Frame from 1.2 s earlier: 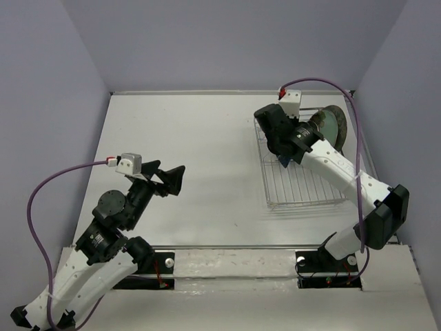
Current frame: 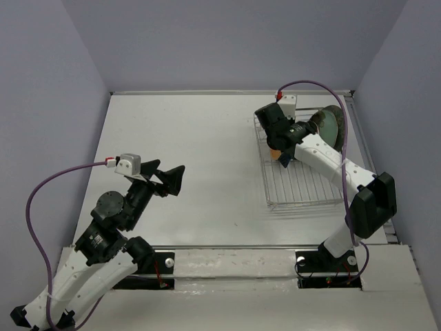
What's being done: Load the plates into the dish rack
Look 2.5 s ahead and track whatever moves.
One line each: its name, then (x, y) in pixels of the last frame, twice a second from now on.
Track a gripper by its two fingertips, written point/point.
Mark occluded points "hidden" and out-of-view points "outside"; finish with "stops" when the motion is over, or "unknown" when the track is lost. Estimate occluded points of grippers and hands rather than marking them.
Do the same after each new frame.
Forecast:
robot's left gripper: (160, 160)/(184, 165) (162, 159)/(185, 164) (162, 159)/(185, 164) (160, 158)/(184, 162) (165, 158)/(189, 162) (174, 156)/(196, 160)
robot's right gripper: (286, 134)/(286, 134) (283, 139)/(283, 139) (279, 139)/(289, 140) (271, 128)/(296, 131) (300, 130)/(325, 129) (301, 142)/(325, 141)

